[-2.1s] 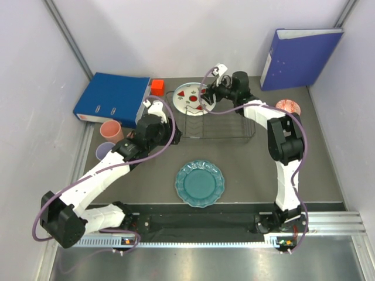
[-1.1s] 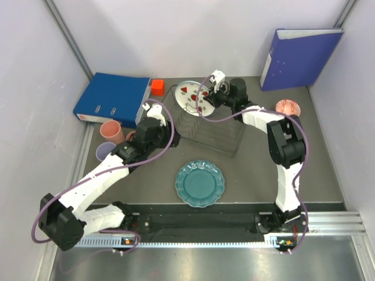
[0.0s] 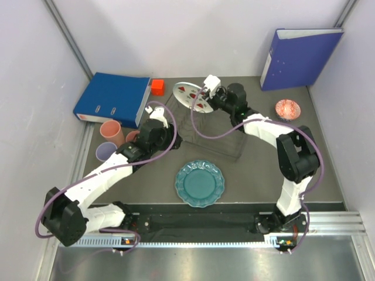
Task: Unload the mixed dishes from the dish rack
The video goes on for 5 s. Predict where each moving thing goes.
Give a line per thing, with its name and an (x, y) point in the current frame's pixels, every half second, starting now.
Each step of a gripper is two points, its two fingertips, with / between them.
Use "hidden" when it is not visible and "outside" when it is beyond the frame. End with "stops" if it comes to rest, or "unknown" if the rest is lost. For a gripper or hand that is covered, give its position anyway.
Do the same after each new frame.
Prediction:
white watermelon-pattern plate: (193, 98) (199, 88) (212, 63) (218, 87) (221, 111) (219, 119) (213, 122) (206, 126) (205, 126) (206, 124) (208, 122)
robot's left gripper: (171, 139)/(181, 139) (171, 140)/(181, 139) (170, 135)/(180, 135) (169, 122)/(185, 117) (180, 119)/(191, 112) (173, 111)/(183, 105) (189, 118)/(197, 113) (196, 124)/(201, 121) (195, 127)/(200, 124) (197, 123)/(201, 121) (196, 122)/(201, 119)
robot's right gripper: (204, 96)/(204, 95) (206, 93)/(207, 92) (221, 66)/(222, 65) (233, 92)/(234, 92) (233, 113)/(234, 113) (231, 123)/(231, 123) (224, 126)/(224, 127) (216, 130)/(217, 130) (216, 130)/(216, 130) (217, 127)/(218, 128) (219, 126)/(220, 126)

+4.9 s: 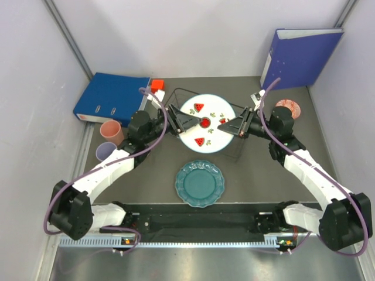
white watermelon-pattern plate: (207, 124) (212, 118) (211, 118) (210, 119) (209, 121) (209, 123) (208, 127) (206, 144) (200, 174) (199, 187) (200, 187)
robot's left gripper: (197, 121)/(201, 119) (187, 121)/(192, 118) (191, 121)/(194, 118) (199, 124)/(202, 122) (197, 120)/(198, 120) (197, 121)/(198, 121) (197, 124)/(198, 123) (193, 141)/(195, 140) (186, 179)/(188, 178) (188, 184)/(190, 183) (192, 181)/(193, 180)
robot's right gripper: (219, 126)/(219, 126) (224, 122)/(225, 123) (224, 122)/(224, 123) (222, 123)/(222, 124) (221, 125)/(221, 125) (219, 123)/(221, 126) (226, 111)/(235, 117) (244, 108)/(260, 115) (243, 111)/(259, 118) (242, 114)/(257, 121) (241, 115)/(256, 122)

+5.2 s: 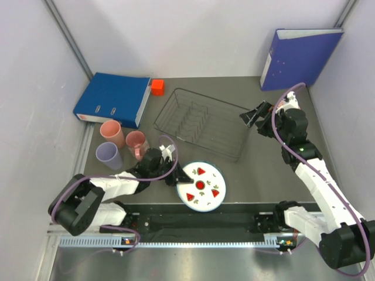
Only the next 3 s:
white watermelon-pattern plate: (201, 187) (201, 186) (195, 183) (202, 184) stops
teal scalloped plate: (200, 184) (200, 184) (200, 184) (209, 185) stops
robot's left gripper: (192, 182)/(193, 181) (188, 181)/(195, 179) (179, 178)/(188, 177) (182, 183)/(186, 182) (179, 185)/(188, 185) (170, 182)/(183, 182) (167, 154)/(183, 153)

